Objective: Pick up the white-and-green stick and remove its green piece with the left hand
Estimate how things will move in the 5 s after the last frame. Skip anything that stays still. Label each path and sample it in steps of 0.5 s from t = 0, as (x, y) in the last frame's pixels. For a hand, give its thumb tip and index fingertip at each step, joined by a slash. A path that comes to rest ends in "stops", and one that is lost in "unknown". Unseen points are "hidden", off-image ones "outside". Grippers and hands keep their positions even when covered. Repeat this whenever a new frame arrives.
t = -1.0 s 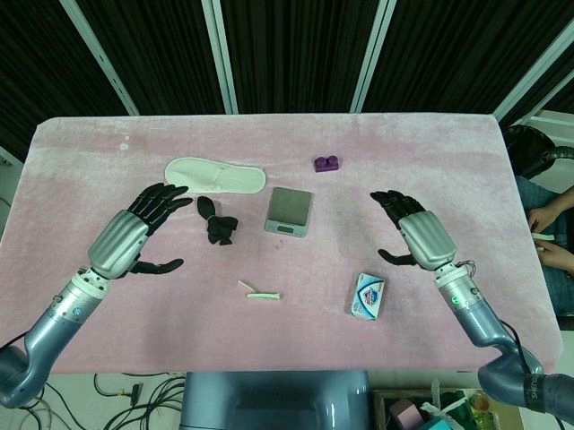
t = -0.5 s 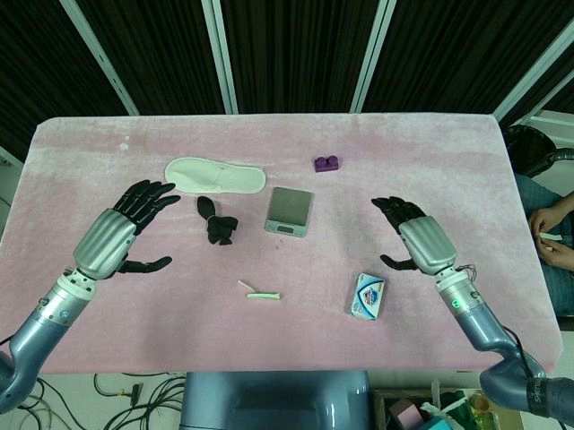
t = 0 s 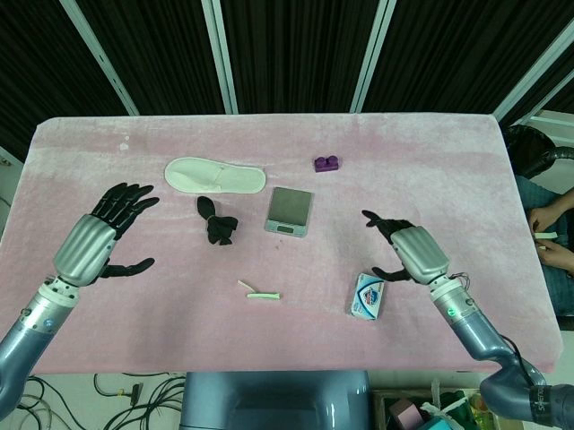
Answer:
white-and-green stick: (264, 296) (264, 296) (264, 296) (264, 296) (264, 296) (264, 296) (264, 297) (267, 286) (297, 272) (287, 283) (274, 288)
flat pale green piece: (247, 286) (247, 286) (247, 286) (247, 286) (247, 286) (247, 286) (250, 285) (255, 272) (283, 261) (271, 273) (258, 279)
left robot hand: (153, 260)/(159, 199) (80, 293)/(60, 236) (71, 295)/(48, 238) (69, 294)/(46, 237) (68, 293)/(43, 236) (68, 294)/(44, 237) (66, 295)/(43, 238) (67, 296)/(43, 238) (120, 282)/(121, 224) (175, 267)/(192, 220) (208, 270)/(224, 234)
right robot hand: (373, 269)/(363, 211) (321, 298)/(308, 265) (284, 311)/(274, 284) (264, 309)/(259, 288) (266, 302)/(264, 287) (268, 299)/(268, 288) (267, 299)/(269, 294) (271, 288)/(273, 283) (302, 275)/(303, 269) (294, 284)/(295, 278) (282, 288)/(283, 283)

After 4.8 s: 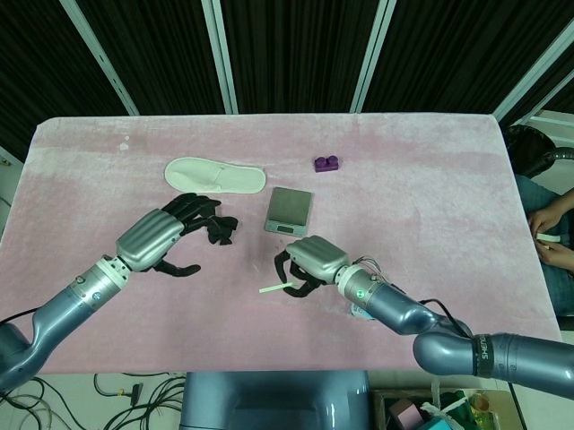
white-and-green stick: (276, 288) (270, 290) (267, 292) (268, 292) (278, 285) (299, 268) (292, 279) (292, 294) (295, 298) stops
flat pale green piece: (260, 279) (254, 281) (251, 282) (251, 282) (239, 278) (208, 271) (207, 274) stops
left robot hand: (199, 267)/(216, 224) (222, 275)/(235, 249) (239, 278)/(246, 267) (244, 276)/(247, 271) (233, 272)/(235, 268) (202, 267)/(204, 264) (202, 269)/(205, 266) (204, 269)/(208, 267) (177, 267)/(188, 238) (141, 270)/(155, 218) (85, 286)/(88, 230)
right robot hand: (284, 288)/(285, 282) (278, 290)/(278, 284) (275, 292)/(275, 286) (275, 292)/(276, 287) (285, 287)/(286, 281) (305, 271)/(306, 265) (297, 280)/(298, 275) (298, 296)/(298, 290) (331, 273)/(324, 239) (372, 253)/(364, 196) (431, 249)/(438, 187)
person's right hand (upper in image): (537, 233)/(533, 236) (535, 232)/(531, 230) (536, 230)/(532, 229) (540, 229)/(534, 233) (542, 230)/(535, 234) (551, 229)/(540, 236) (552, 232)/(537, 236) (550, 233)/(542, 237) (544, 233)/(538, 234) (542, 233)/(536, 232) (548, 233)/(541, 235)

